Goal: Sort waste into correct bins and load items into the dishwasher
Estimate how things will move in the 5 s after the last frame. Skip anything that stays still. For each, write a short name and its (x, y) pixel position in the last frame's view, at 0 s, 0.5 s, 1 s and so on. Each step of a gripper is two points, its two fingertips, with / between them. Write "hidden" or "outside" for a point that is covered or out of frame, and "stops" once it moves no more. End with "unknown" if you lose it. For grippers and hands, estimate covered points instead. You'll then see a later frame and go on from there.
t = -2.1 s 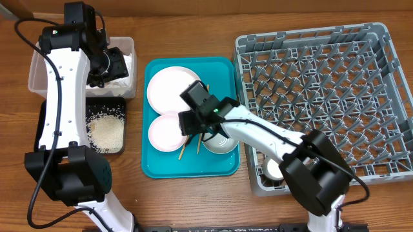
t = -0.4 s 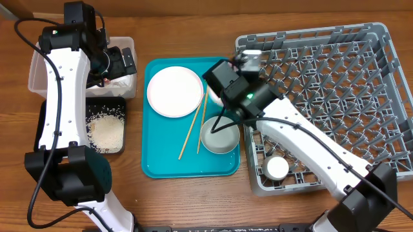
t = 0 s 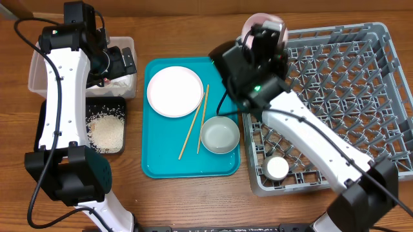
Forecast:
small pink bowl: (263, 34) (276, 34) (271, 40) (263, 47) (257, 53) stops
pale grey bowl: (220, 135) (220, 135) (220, 135) (220, 135) (220, 135) (220, 135) (220, 136) (216, 137) (212, 139) (209, 139) (218, 132)
robot's right gripper: (292, 43)/(292, 43) (295, 31)/(296, 31) (283, 40)/(283, 40) (256, 58)/(271, 47) (234, 85)/(268, 73) (197, 137)/(219, 140) (191, 141)/(207, 142) (185, 152)/(200, 149) (211, 139)/(231, 136) (224, 142)/(242, 140) (229, 144)/(238, 142)

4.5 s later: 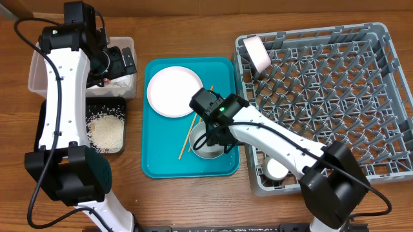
pale grey bowl: (208, 140) (217, 132) (226, 125) (237, 116) (251, 104) (265, 93) (277, 83) (276, 87) (266, 98) (261, 108) (261, 108)
robot's right gripper: (223, 142)/(242, 139) (229, 143)/(238, 142) (236, 141)/(237, 141) (296, 103)/(296, 103) (302, 83)/(302, 83) (296, 87)/(296, 87) (295, 85)/(296, 84) (294, 87)/(295, 87) (267, 103)/(290, 99) (203, 80)/(230, 81) (196, 97)/(210, 97)

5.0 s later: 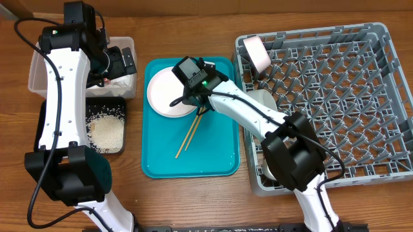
pink plate: (175, 92) (179, 87) (183, 82) (262, 47) (306, 38) (314, 42) (301, 55) (296, 63) stops
robot's right gripper: (196, 97)/(210, 97) (200, 104)/(201, 104) (219, 85)/(219, 85) (307, 57)/(307, 57) (349, 48)/(349, 48) (341, 51)/(341, 51) (326, 62)/(327, 62) (299, 68)/(327, 70) (252, 50)/(283, 57) (203, 97)/(220, 101) (206, 112)/(217, 115)

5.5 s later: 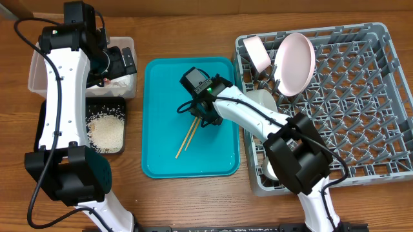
wooden chopstick: (200, 119) (200, 119) (201, 119) (204, 116) (239, 106) (297, 97) (338, 94) (317, 122) (305, 144) stops
robot's right gripper: (206, 113)/(217, 116) (206, 114)/(215, 117) (209, 116)/(209, 116) (209, 110)/(209, 110) (233, 91)/(233, 91) (315, 72)/(315, 72) (347, 85)/(347, 85) (322, 110)/(330, 108) (310, 102)/(323, 100) (212, 79)/(245, 77) (199, 104)/(219, 106)

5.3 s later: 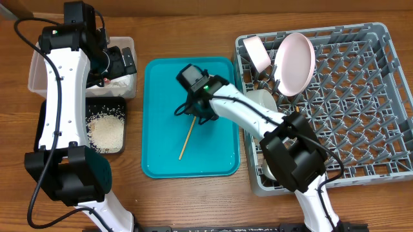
wooden chopstick: (192, 126) (196, 126) (201, 125) (216, 113) (281, 117) (302, 128) (299, 128) stops
robot's right gripper: (197, 111)/(212, 113) (202, 118)/(202, 118) (210, 115)/(210, 115) (228, 98)/(228, 98) (298, 100)/(298, 100) (314, 110)/(328, 109) (319, 98)/(335, 99) (328, 109)/(380, 116) (341, 118)/(395, 125) (332, 102)/(380, 101) (306, 124)/(344, 118)

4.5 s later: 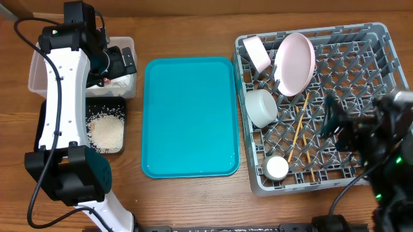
robot's left gripper: (102, 82)/(134, 70) (102, 82)/(134, 70) (102, 82)/(134, 70) (102, 82)/(134, 70) (102, 82)/(134, 70) (98, 81)/(130, 70) (80, 31)/(121, 30) (100, 99)/(139, 104) (112, 131)/(148, 135) (111, 134)/(147, 138) (111, 134)/(147, 138)
robot's right gripper: (332, 102)/(380, 101) (306, 124)/(344, 118) (299, 132)/(335, 126) stops

